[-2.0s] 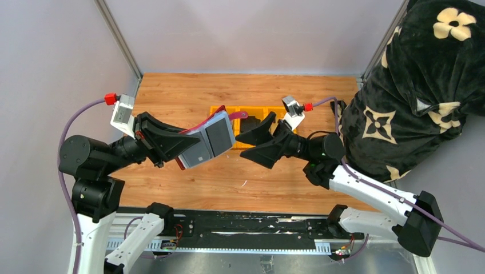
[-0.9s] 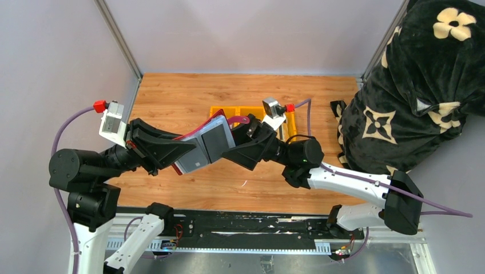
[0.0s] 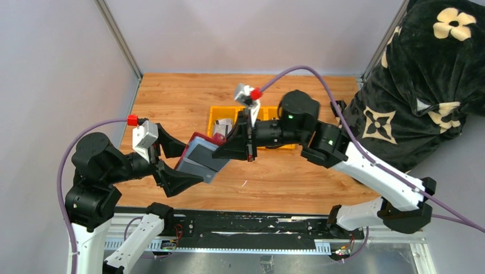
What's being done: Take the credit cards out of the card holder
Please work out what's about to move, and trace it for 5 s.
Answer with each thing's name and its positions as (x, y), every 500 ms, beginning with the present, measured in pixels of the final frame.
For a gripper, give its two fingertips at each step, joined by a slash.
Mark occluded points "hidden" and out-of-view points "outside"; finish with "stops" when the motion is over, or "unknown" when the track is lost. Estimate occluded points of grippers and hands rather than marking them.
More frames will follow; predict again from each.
red card holder: (203, 157) (204, 170) (205, 177) (205, 171) (205, 165) (212, 171) (218, 177) (217, 175) (216, 172) (214, 168) (213, 160)
black credit card: (207, 157) (207, 170) (207, 176) (206, 171) (203, 164) (204, 170) (206, 176) (205, 173) (204, 169) (203, 165) (202, 159)
robot's left gripper: (197, 150)/(203, 176) (203, 161)/(205, 181) (205, 175)/(205, 176) (205, 163)/(205, 164) (204, 153)/(205, 176) (207, 164)/(208, 177) (208, 174)/(208, 178) (208, 172)/(208, 182) (207, 173)/(207, 175) (207, 167)/(207, 169) (205, 158)/(205, 160)
robot's right gripper: (212, 153)/(212, 153) (209, 175)/(209, 175) (207, 183)/(206, 169) (217, 174)/(215, 163) (211, 165)/(211, 164) (215, 177)/(215, 177) (214, 176)/(214, 175) (213, 175)/(213, 174) (216, 186)/(217, 174) (234, 176)/(234, 176) (232, 185)/(233, 165)

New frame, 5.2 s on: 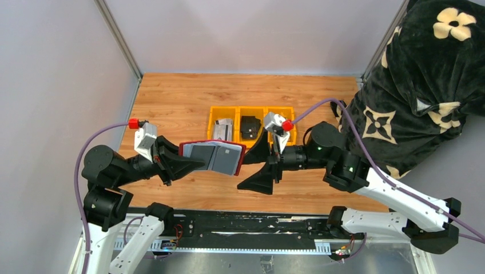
red card holder: (212, 157) (211, 158) (211, 157) (210, 164) (208, 163) (205, 156) (203, 156) (202, 158) (202, 159) (204, 160) (206, 161)
black credit card: (202, 157) (200, 159) (199, 160) (200, 169) (200, 169) (199, 164) (197, 164) (197, 167) (199, 168) (204, 168) (206, 168)
robot's left gripper: (204, 158)/(205, 160) (203, 160)/(204, 162) (206, 163)/(207, 174) (207, 171)/(207, 173) (206, 169)/(206, 171) (205, 160)/(206, 162) (204, 165)/(205, 167) stops
robot's right gripper: (237, 185)/(236, 163) (224, 165)/(224, 161) (226, 162)/(226, 162) (227, 167)/(227, 167) (242, 158)/(247, 145) (210, 172)/(211, 161) (209, 173)/(209, 164) (209, 170)/(210, 161) (205, 165)/(205, 165) (210, 165)/(210, 165) (217, 164)/(217, 164)

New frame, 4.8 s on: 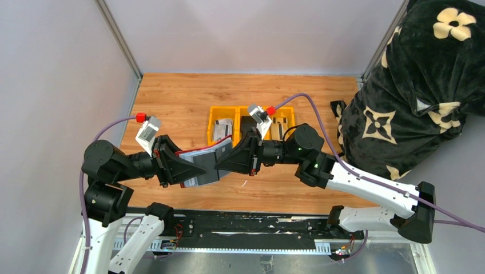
robot's right gripper: (215, 164)/(215, 164) (217, 166)/(216, 162) (218, 165)/(218, 165) (224, 165)/(224, 165) (216, 170)/(214, 165) (218, 167)/(218, 167) (221, 168)/(221, 168) (223, 170)/(222, 169) (221, 173)/(218, 166) (226, 173)/(223, 163) (217, 165)/(217, 165)

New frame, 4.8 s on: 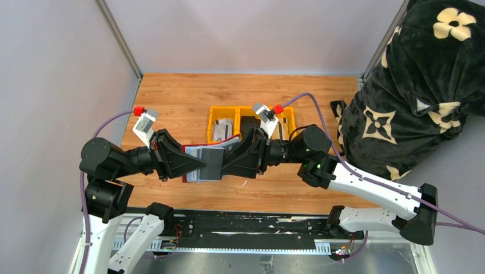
red card holder: (210, 160) (213, 161) (214, 161) (214, 160) (214, 160) (210, 155) (208, 152) (205, 149) (203, 150) (203, 154) (205, 156)
black credit card: (211, 164) (214, 165) (216, 165) (217, 165) (221, 165) (224, 157) (247, 139) (269, 121) (258, 121) (249, 125) (250, 127)
robot's left gripper: (206, 160)/(206, 161) (206, 161)/(206, 163) (206, 158)/(206, 160) (206, 159)/(206, 160) (206, 158)/(206, 160) (205, 155)/(205, 156) (204, 155)/(204, 157) (199, 150)/(199, 152) (196, 151)/(197, 153) (196, 156)/(196, 157) (196, 157)/(197, 159)
robot's right gripper: (220, 169)/(218, 163) (220, 165)/(220, 165) (225, 167)/(223, 164) (225, 165)/(225, 165) (230, 167)/(230, 167) (225, 169)/(222, 163) (234, 168)/(234, 168) (271, 127)/(271, 127) (258, 125)/(258, 125) (246, 125)/(246, 125) (242, 116)/(251, 118)

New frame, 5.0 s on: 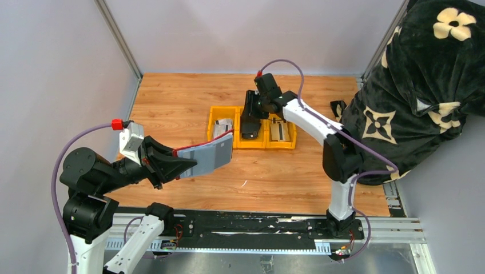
red card holder: (205, 156) (205, 154) (207, 161) (208, 166) (209, 168) (210, 170) (210, 171) (209, 169) (208, 169) (206, 167) (198, 164)
robot's left gripper: (196, 157)/(197, 159) (195, 155)/(196, 157) (196, 163)/(196, 166) (196, 167)/(196, 169) (196, 167)/(196, 170) (196, 167)/(196, 170) (196, 167)/(196, 170) (196, 167)/(196, 169) (196, 165)/(196, 168) (196, 164)/(196, 166) (189, 148)/(195, 180)
robot's right gripper: (242, 116)/(251, 117) (242, 135)/(248, 129) (242, 169)/(237, 156) (240, 172)/(237, 163) (239, 170)/(239, 169) (242, 174)/(241, 173) (243, 177)/(243, 176) (239, 175)/(236, 166) (231, 189)/(226, 166) (218, 171)/(218, 170) (202, 165)/(203, 164)

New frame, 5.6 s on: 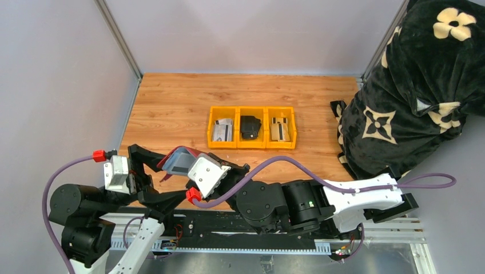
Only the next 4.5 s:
red card holder: (189, 164) (203, 163) (196, 174) (186, 169) (194, 161) (198, 156) (209, 148) (208, 157) stops
robot's left gripper: (185, 157)/(194, 187) (187, 162)/(190, 172) (194, 164)/(195, 192) (193, 168)/(195, 194) (193, 164)/(194, 169) (195, 158)/(196, 160) (205, 153)/(206, 154) (205, 161)/(206, 162) (205, 163)/(205, 164) (205, 164)/(206, 169)
robot's right gripper: (207, 154)/(208, 154) (222, 163)/(222, 162) (212, 170)/(213, 169) (203, 165)/(204, 164) (207, 164)/(207, 163) (215, 158)/(218, 150) (241, 131)/(243, 125) (216, 157)/(216, 153) (210, 159)/(210, 156) (208, 156)/(208, 156)

